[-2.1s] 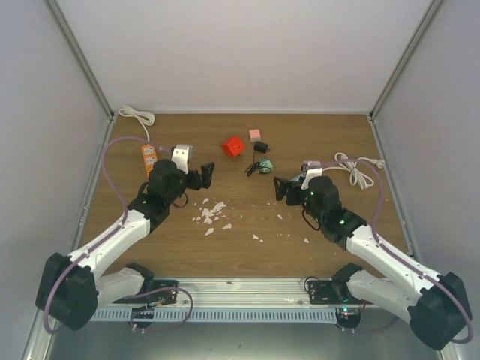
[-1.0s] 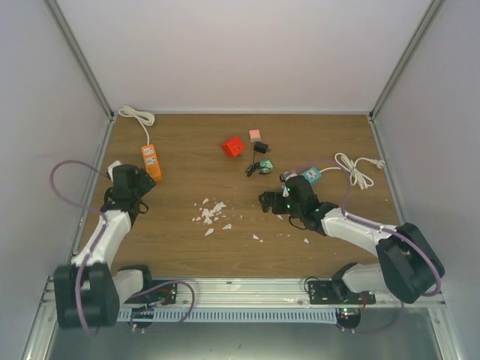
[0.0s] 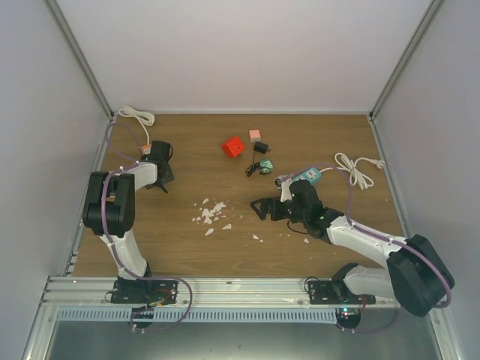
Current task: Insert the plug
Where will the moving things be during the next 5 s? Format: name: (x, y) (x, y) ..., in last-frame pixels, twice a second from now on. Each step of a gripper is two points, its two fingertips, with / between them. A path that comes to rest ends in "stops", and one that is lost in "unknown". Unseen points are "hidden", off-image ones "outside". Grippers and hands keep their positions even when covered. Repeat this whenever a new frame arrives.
orange power strip: (151, 162) (164, 164) (201, 172) (211, 199) (215, 209) stops
robot's left gripper: (150, 180)/(164, 175) (153, 180)/(166, 176) (192, 194)/(206, 193) (202, 223)/(217, 225) (198, 217)/(227, 218) (189, 203)/(218, 205) (174, 180)/(202, 179) (181, 184)/(208, 185) stops
robot's right gripper: (251, 204)/(271, 201) (257, 197)/(278, 193) (254, 202)/(275, 198) (255, 200)/(276, 196) (259, 199)/(282, 196) (259, 196)/(282, 195) (248, 177)/(273, 176) (253, 169)/(269, 167) (247, 171)/(257, 169) (261, 166)/(277, 165) (261, 165)/(274, 164)

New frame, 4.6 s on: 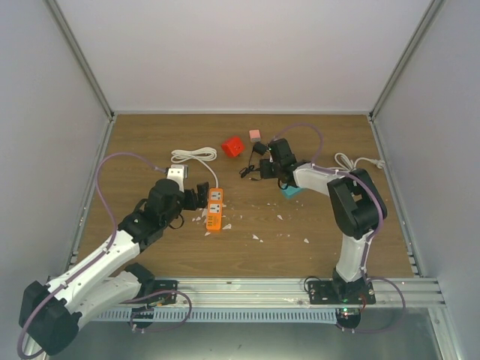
green plug adapter: hidden hidden hidden (274, 158) (247, 193) (237, 207) (234, 211) (227, 217) (224, 215) (223, 211) (224, 210)
robot's left gripper: (180, 182)/(208, 184) (179, 182)/(207, 184) (182, 185)/(209, 187) (187, 182)/(214, 185) (214, 181)/(232, 189) (219, 202)/(233, 206) (222, 215)/(233, 217) (228, 219)/(234, 220) (228, 217)/(231, 218) (223, 207)/(226, 209) (223, 205)/(226, 207)
robot's right gripper: (261, 166)/(276, 165) (260, 167)/(273, 165) (263, 167)/(271, 166) (271, 156)/(281, 155) (239, 196)/(249, 190) (232, 213)/(241, 204) (232, 215)/(240, 205) (224, 226)/(232, 215) (219, 231)/(235, 208) (241, 222)/(248, 205) (242, 229)/(240, 214)

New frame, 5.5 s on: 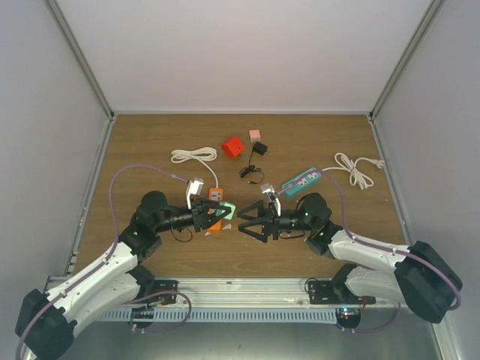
green plug adapter: (227, 211) (234, 212) (238, 213) (237, 217) (237, 220) (232, 219) (228, 215) (232, 215) (233, 214) (237, 209) (239, 184)
robot's left gripper: (228, 207)/(230, 209) (237, 210)/(239, 213) (238, 208)/(241, 212) (225, 202)/(236, 213) (229, 216)/(234, 222) (221, 214)/(223, 217) (222, 214)/(224, 218) (228, 214)/(230, 217) (229, 214)/(230, 217) (224, 205)/(231, 216) (200, 201)/(219, 205)
robot's right gripper: (239, 227)/(238, 214) (237, 224)/(237, 215) (238, 221)/(237, 217) (238, 225)/(239, 220) (238, 228)/(238, 223) (240, 232)/(241, 217) (248, 229)/(245, 214) (240, 224)/(238, 210) (232, 223)/(231, 215) (236, 215)/(236, 211) (279, 164)/(283, 165)

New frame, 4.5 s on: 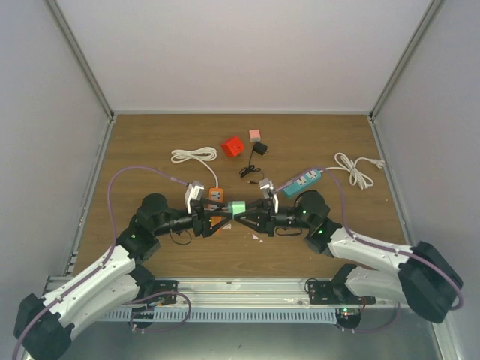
orange power strip: (215, 209) (215, 209) (215, 209) (215, 209) (215, 209) (213, 209) (211, 209) (211, 208) (215, 204) (224, 202) (239, 198)
green plug adapter: (237, 209) (239, 184) (241, 159) hidden hidden hidden hidden hidden hidden hidden hidden
robot's left gripper: (224, 206)/(231, 216) (200, 201)/(220, 205) (179, 201)/(203, 200) (171, 207)/(196, 203) (167, 206)/(191, 201) (166, 207)/(190, 201) (165, 207)/(190, 201) (168, 209)/(191, 203) (186, 209)/(206, 205) (210, 199)/(224, 196) (235, 200)/(247, 199)
robot's right gripper: (235, 216)/(235, 212) (278, 164)/(282, 165) (239, 164)/(244, 162) (208, 189)/(214, 187) (214, 194)/(220, 192) (220, 198)/(226, 198) (216, 198)/(222, 197) (211, 200)/(218, 200) (215, 198)/(221, 198) (238, 197)/(244, 197) (247, 180)/(254, 180)

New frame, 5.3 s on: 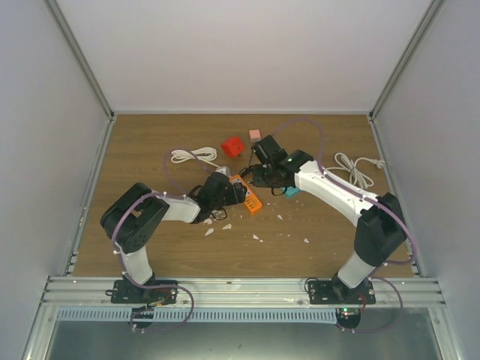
orange power strip: (245, 193) (246, 194) (247, 195) (261, 203) (263, 218) (265, 232) (265, 240) (265, 239) (264, 238) (264, 236) (264, 234)
robot's left gripper: (229, 193)/(246, 189) (217, 183)/(237, 179) (232, 173)/(247, 171) (250, 180)/(255, 180) (263, 198)/(266, 200) (236, 185)/(250, 191) (222, 186)/(237, 189) (215, 187)/(230, 189) (216, 184)/(231, 186) (214, 185)/(230, 187) (212, 188)/(227, 189)
robot's right gripper: (259, 179)/(265, 179) (272, 175)/(279, 176) (276, 177)/(283, 178) (277, 178)/(283, 178) (276, 179)/(283, 179) (281, 183)/(288, 183) (270, 208)/(276, 206) (269, 224)/(274, 222) (264, 225)/(270, 222) stops

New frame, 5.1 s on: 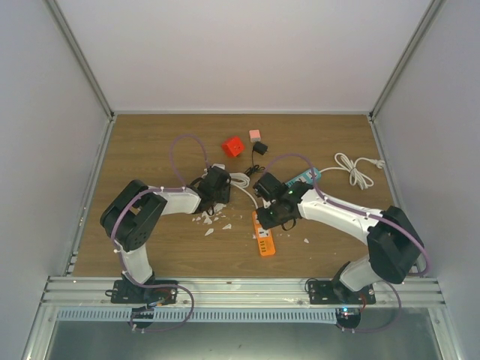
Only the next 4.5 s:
robot's left gripper: (212, 188)/(227, 189) (210, 188)/(226, 190) (208, 189)/(224, 191) (205, 190)/(221, 192) (202, 191)/(218, 193) (199, 193)/(215, 194) (198, 195)/(215, 197) (198, 193)/(215, 194) (192, 192)/(209, 192) (193, 196)/(210, 197)
robot's right gripper: (263, 222)/(269, 220) (268, 216)/(274, 214) (264, 217)/(270, 216) (264, 217)/(271, 216) (264, 220)/(270, 219) (260, 218)/(266, 216) (250, 221)/(273, 213) (246, 171)/(274, 165) (249, 106)/(274, 106) (251, 135)/(270, 132)

